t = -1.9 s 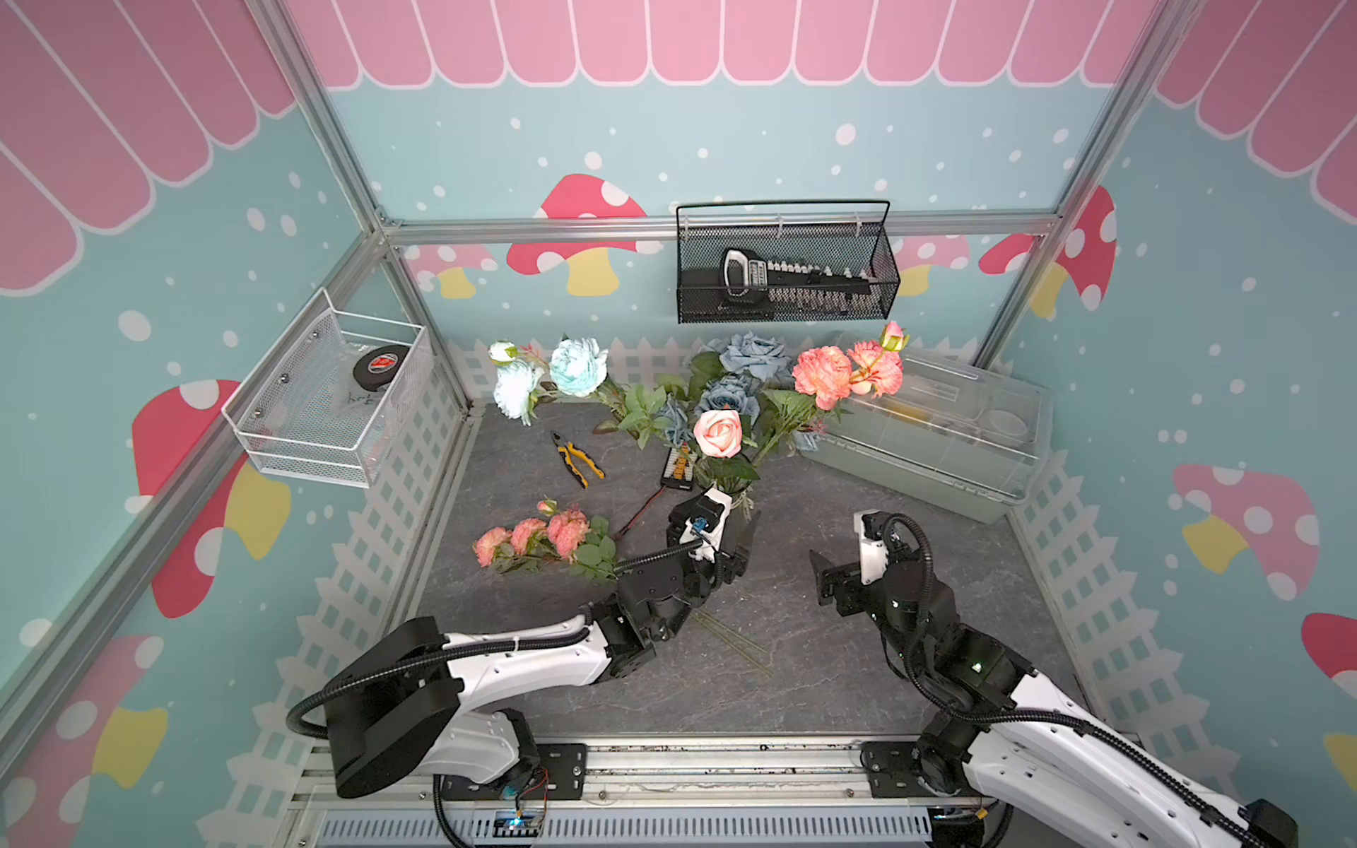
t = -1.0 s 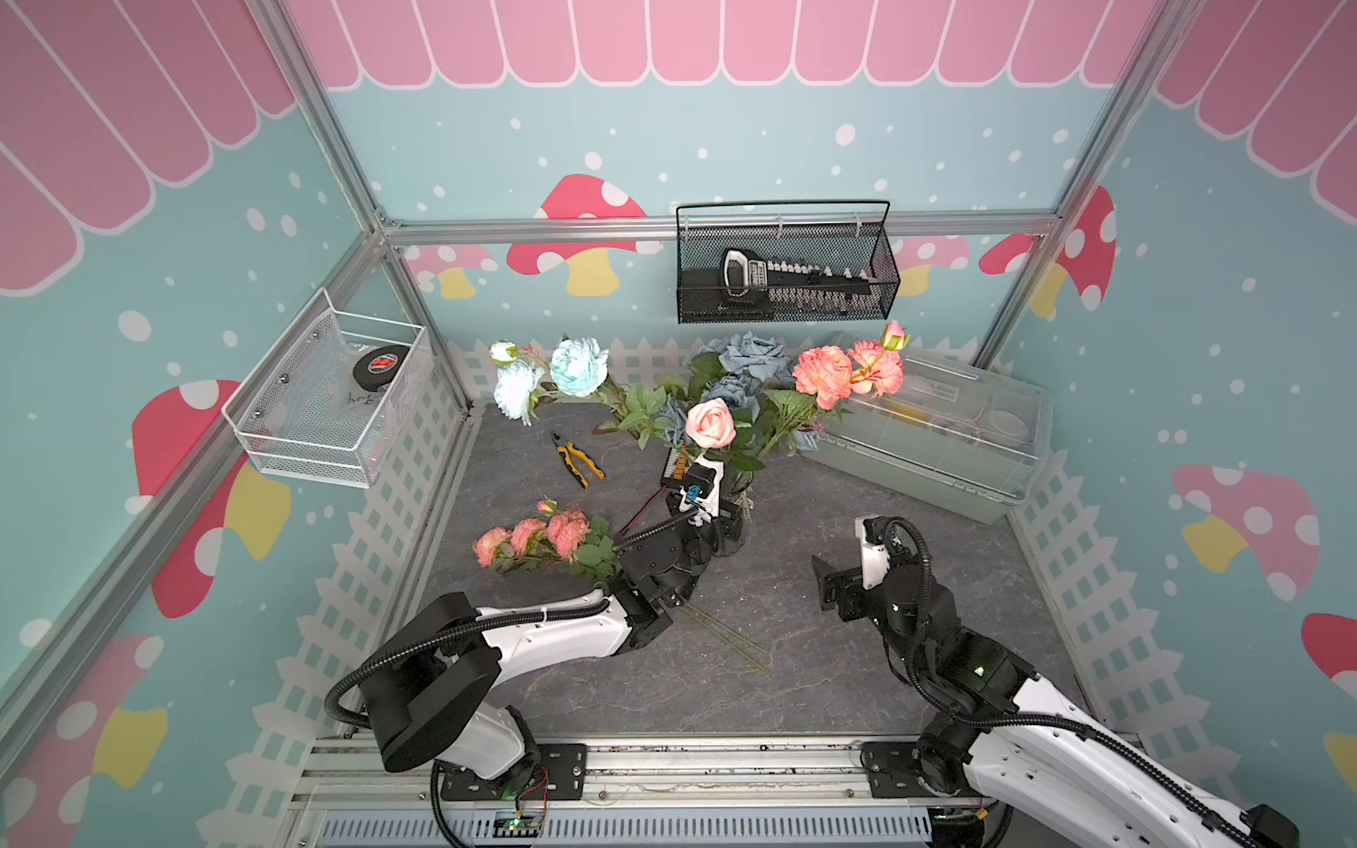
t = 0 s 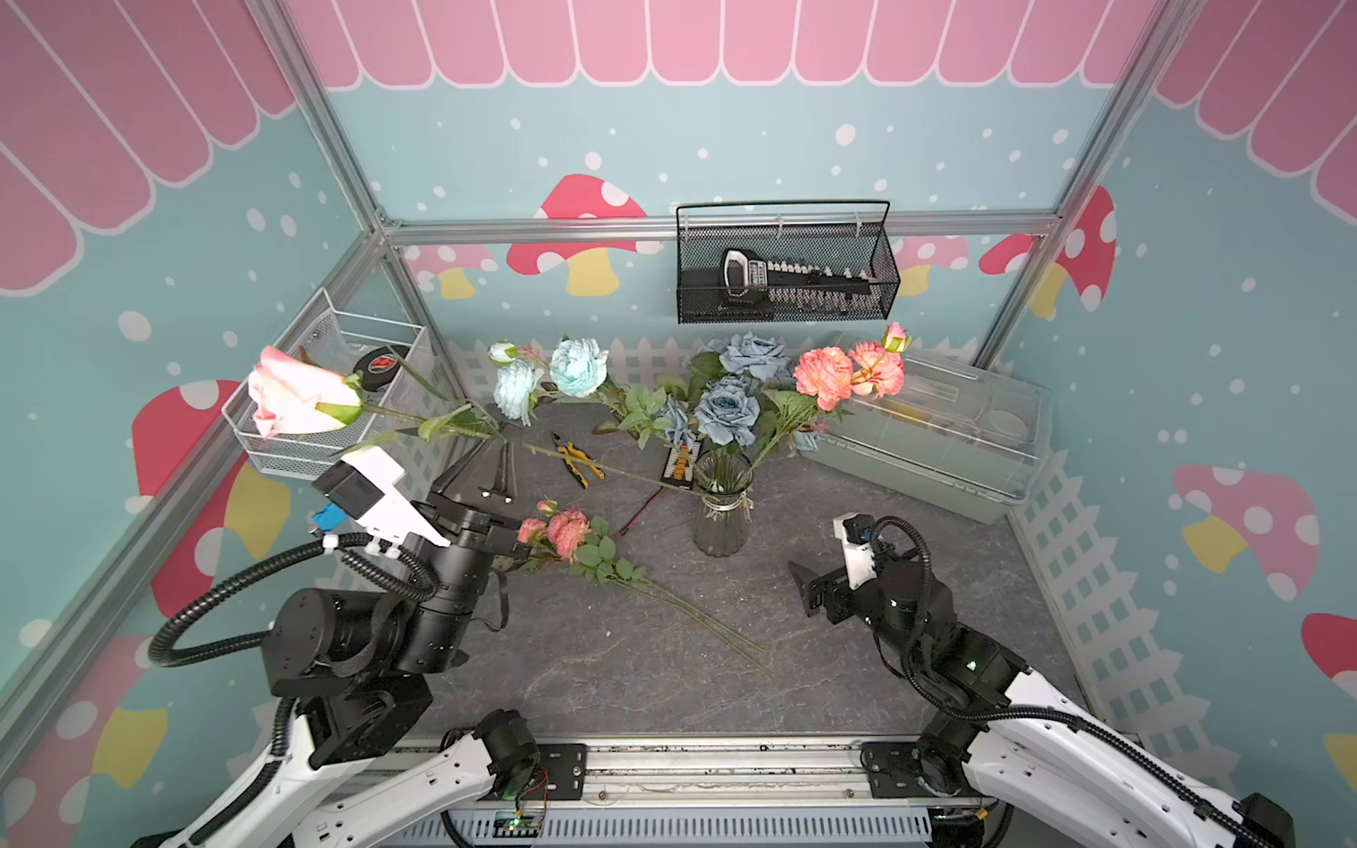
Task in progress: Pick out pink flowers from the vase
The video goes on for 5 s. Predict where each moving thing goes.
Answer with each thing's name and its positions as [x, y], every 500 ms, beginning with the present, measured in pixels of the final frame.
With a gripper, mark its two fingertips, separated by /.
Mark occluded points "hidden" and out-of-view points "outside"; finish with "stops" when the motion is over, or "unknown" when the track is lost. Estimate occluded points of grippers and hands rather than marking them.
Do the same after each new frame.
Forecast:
pale pink rose with stem: [416, 422] [564, 456] [617, 468] [615, 475] [598, 524] [594, 594] [594, 607] [594, 621] stops
left gripper: [492, 437]/[509, 441] [600, 497]/[614, 501] [648, 507]/[659, 515] [642, 511]/[657, 524] [615, 545]/[630, 564] [602, 566]/[617, 585] [662, 560]/[681, 581] [723, 555]/[744, 577] [760, 538]/[784, 559] [762, 504]/[789, 520] [763, 471]/[793, 481]
right gripper: [806, 613]/[789, 562] [747, 584]/[788, 540] [698, 606]/[732, 568] [702, 575]/[715, 558] [681, 568]/[691, 558] [642, 577]/[655, 564] [724, 579]/[737, 554] [806, 582]/[818, 544] [854, 584]/[867, 540] stops

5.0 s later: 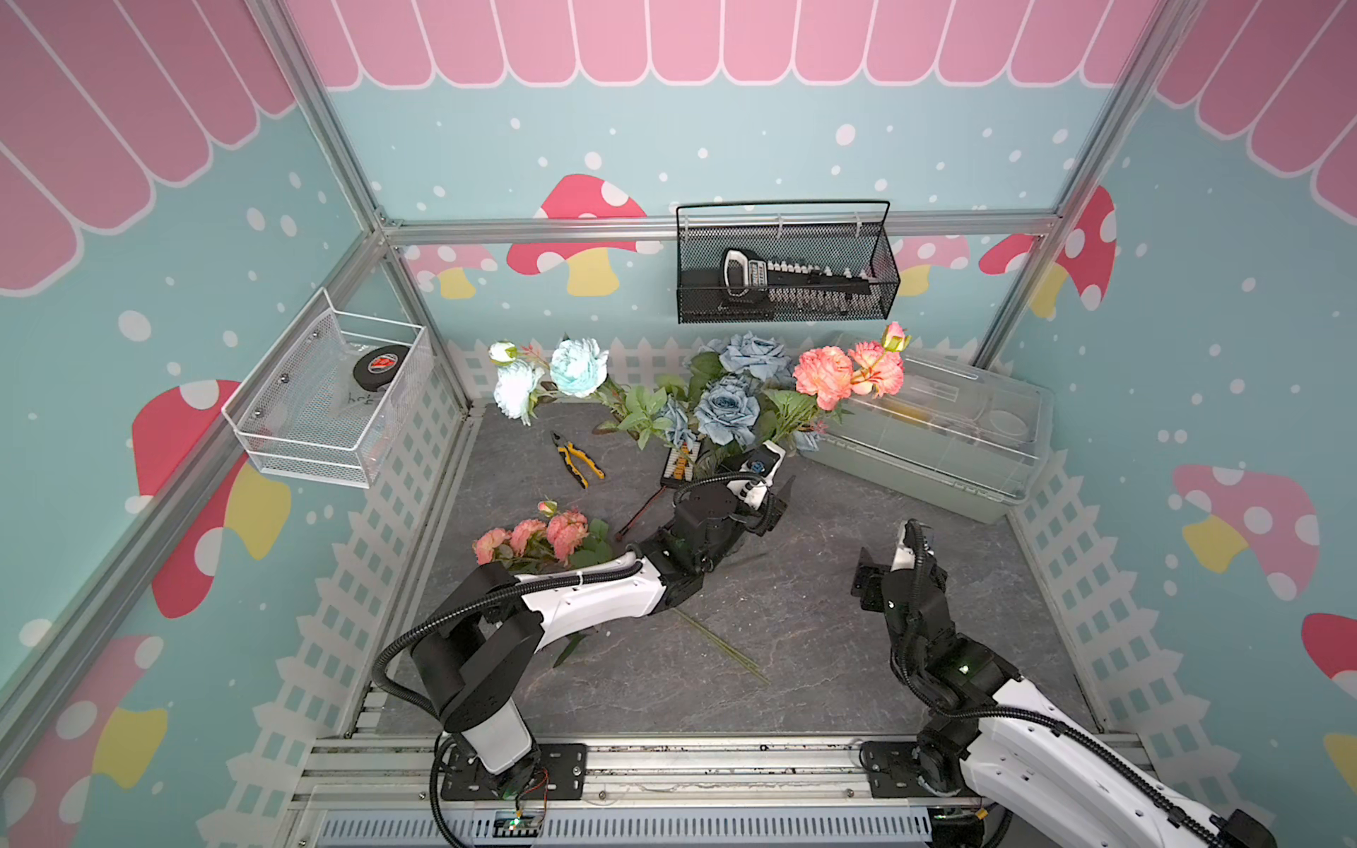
coral pink flower spray with bud: [818, 399] [818, 399] [812, 388] [804, 371] [778, 335] [697, 303] [702, 386] [715, 392] [698, 392] [687, 401] [640, 454]
left gripper: [763, 471]/[793, 481] [757, 456]/[780, 464] [761, 447]/[772, 454] [753, 439]/[763, 445] [740, 416]/[751, 424] [705, 401]/[717, 410] [698, 471]/[708, 479] [708, 488]/[719, 496] [702, 483]/[715, 492] [680, 505]/[700, 526] [640, 560]/[663, 576]
right gripper: [852, 591]/[863, 547] [850, 594]/[861, 547] [850, 594]/[861, 547] [850, 594]/[859, 547] [848, 594]/[855, 547] [829, 599]/[823, 547] [768, 566]/[806, 519] [708, 568]/[736, 528] [702, 551]/[727, 524] [714, 542]/[724, 533] [694, 550]/[703, 542]

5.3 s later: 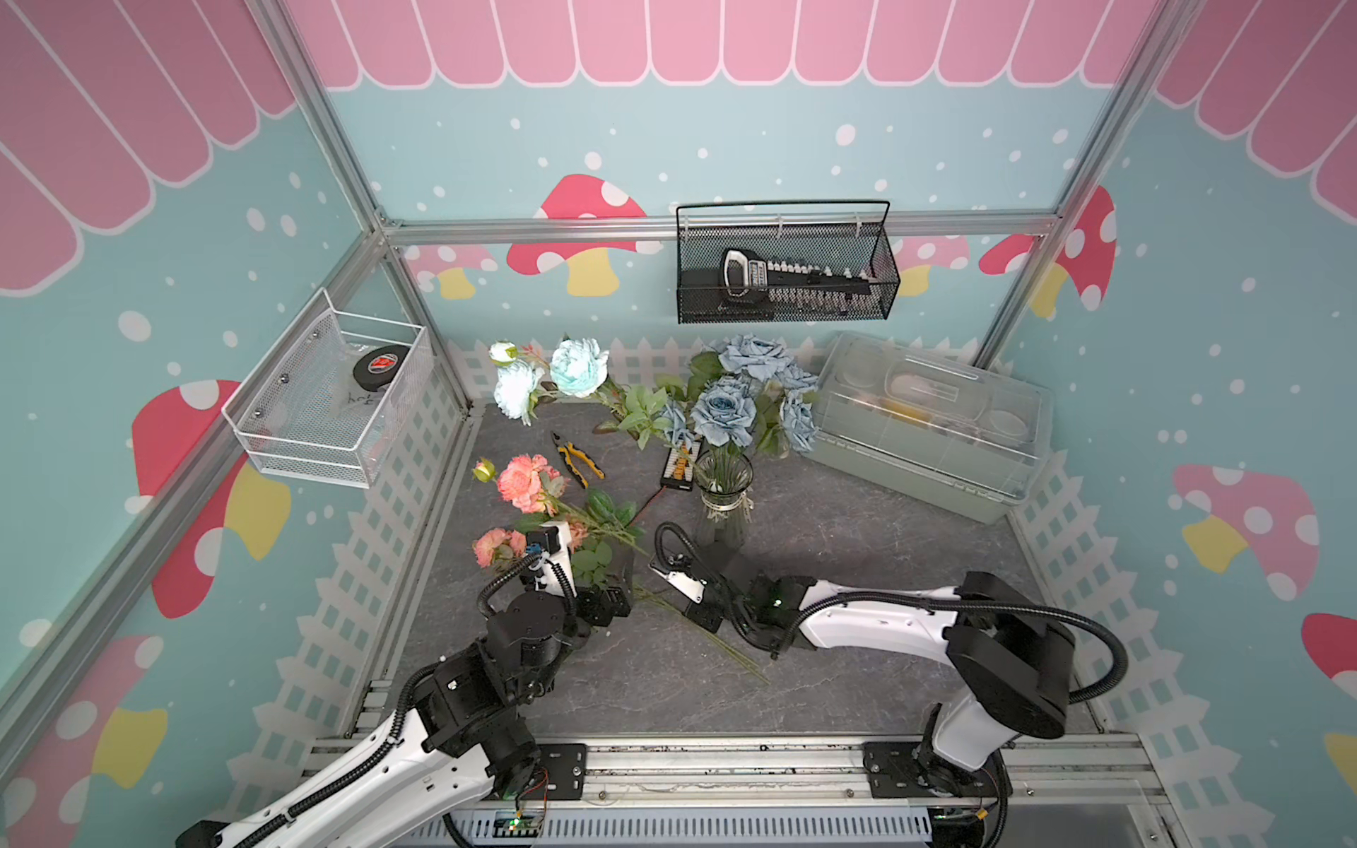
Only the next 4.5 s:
coral pink flower spray with bud: [577, 517] [572, 557] [567, 596] [565, 609] stops
left gripper: [611, 583]/[630, 606] [606, 581]/[626, 605] [601, 579]/[622, 604] [590, 524]/[618, 515] [526, 477]/[549, 469] [514, 467]/[537, 463] [523, 479]/[549, 476] [533, 495]/[562, 492] [540, 505]/[572, 502] [545, 505]/[577, 502]
right gripper: [653, 568]/[664, 560] [660, 584]/[672, 576] [667, 599]/[681, 592] [743, 563]/[744, 541] [837, 521]/[839, 489] [873, 510]/[879, 480] [881, 524]/[888, 494] [884, 544]/[892, 513] [881, 552]/[889, 520] [867, 543]/[874, 511]

